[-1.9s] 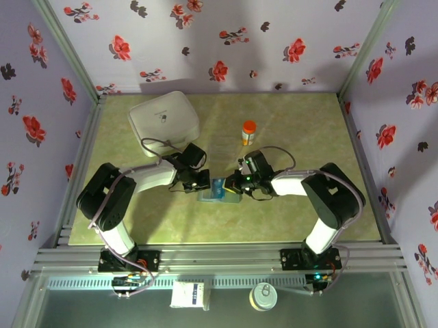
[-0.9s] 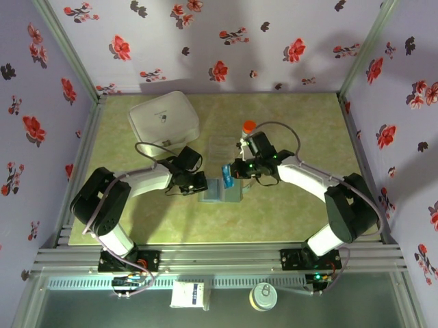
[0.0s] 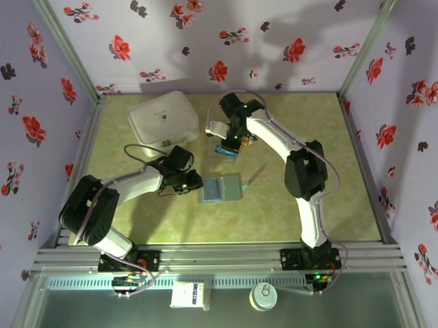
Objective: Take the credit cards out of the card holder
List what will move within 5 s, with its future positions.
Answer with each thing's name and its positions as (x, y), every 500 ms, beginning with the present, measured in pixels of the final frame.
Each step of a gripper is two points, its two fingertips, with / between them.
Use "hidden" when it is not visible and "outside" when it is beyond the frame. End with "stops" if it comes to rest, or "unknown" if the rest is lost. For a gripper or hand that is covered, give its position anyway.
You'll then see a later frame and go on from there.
robot's left gripper: (198, 187)/(201, 186) (187, 187)/(191, 185) (183, 189)/(187, 186) (182, 192)/(186, 190) (182, 190)/(187, 188) (194, 186)/(197, 185) (198, 188)/(201, 187) (198, 188)/(201, 186) (202, 191)/(202, 191) (199, 193)/(200, 193) (199, 194)/(199, 194)
robot's right gripper: (226, 149)/(226, 149) (221, 142)/(221, 142) (222, 152)/(222, 151) (221, 158)/(221, 156) (220, 154)/(221, 149) (219, 152)/(223, 148) (223, 161)/(229, 161) (223, 157)/(230, 157) (216, 164)/(221, 164) (210, 182)/(216, 183) (210, 188)/(215, 189)

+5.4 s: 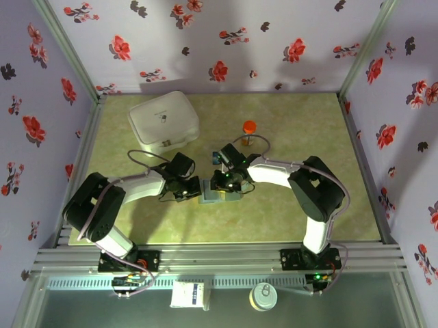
robot's left gripper: (199, 194)/(200, 194) (199, 194)/(200, 194) (203, 187)/(207, 185) (208, 188)/(212, 186) (211, 188)/(213, 187) (216, 183)/(219, 181) (226, 184)/(229, 182) (231, 177)/(236, 175) (215, 183)/(219, 181) (207, 187)/(209, 186) (204, 189)/(204, 189)
robot's right gripper: (213, 189)/(218, 190) (216, 190)/(220, 190) (218, 189)/(221, 190) (218, 189)/(221, 190) (219, 189)/(222, 190) (226, 181)/(230, 182) (237, 181)/(241, 183) (239, 182)/(244, 183) (225, 183)/(230, 184) (216, 185)/(220, 186) (214, 186)/(218, 187)

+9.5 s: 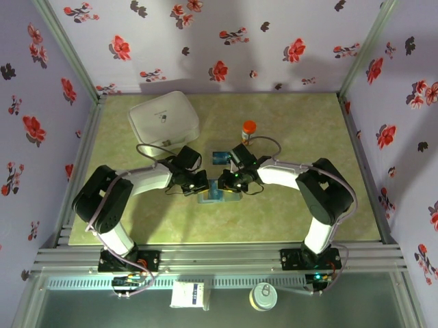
blue credit card: (216, 189) (217, 189) (218, 188) (218, 187) (222, 187) (224, 187) (224, 189) (224, 189) (225, 186) (227, 178) (228, 167)
robot's left gripper: (207, 189)/(208, 189) (207, 189)/(208, 189) (207, 189)/(208, 189) (207, 189)/(208, 189) (207, 189)/(208, 189) (207, 189)/(207, 189) (208, 189)/(208, 189) (209, 189)/(209, 189) (206, 190)/(206, 190) (204, 182)/(204, 181) (199, 181)/(200, 181)
robot's right gripper: (220, 188)/(225, 189) (218, 187)/(223, 189) (220, 187)/(221, 187) (224, 185)/(225, 185) (228, 184)/(229, 184) (229, 184)/(231, 184) (228, 186)/(230, 186) (227, 186)/(228, 187) (229, 185)/(230, 185) (229, 177)/(230, 177) (230, 168)/(231, 167)

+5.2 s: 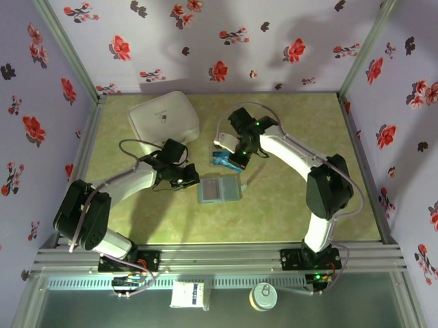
blue credit card: (230, 163) (228, 154) (224, 150) (223, 156) stops
robot's left gripper: (197, 182)/(198, 182) (194, 182)/(195, 182) (193, 182)/(194, 181) (191, 187)/(192, 187) (192, 186)/(193, 185) (195, 185)/(196, 184) (201, 186)/(201, 186) (199, 190)/(199, 190) stops
robot's right gripper: (233, 163)/(233, 163) (229, 151)/(229, 150) (224, 148)/(224, 148) (224, 152)/(224, 152) (227, 154)/(227, 152) (228, 152)/(229, 151) (217, 171)/(219, 171) (214, 183)/(220, 184) (210, 185)/(215, 186) (211, 188)/(216, 188) (214, 188)/(218, 189)

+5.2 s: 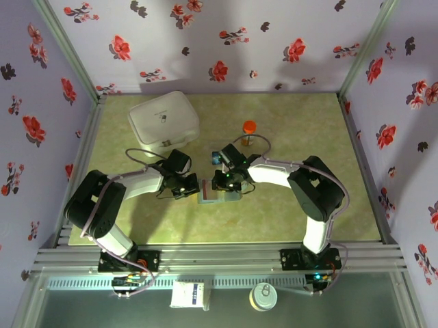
robot's left gripper: (198, 192)/(198, 192) (198, 190)/(199, 189) (204, 189)/(209, 187) (206, 189)/(210, 187) (210, 186)/(212, 185) (217, 182)/(219, 182) (227, 184)/(232, 182) (228, 182)/(234, 179) (212, 187)/(218, 184) (202, 188)/(206, 186) (203, 189)/(203, 189)
robot's right gripper: (214, 188)/(218, 189) (216, 189)/(219, 189) (216, 188)/(219, 189) (216, 188)/(219, 189) (216, 187)/(219, 189) (228, 178)/(232, 180) (236, 179)/(241, 181) (238, 178)/(243, 180) (221, 183)/(227, 185) (213, 186)/(218, 187) (213, 189)/(218, 190)

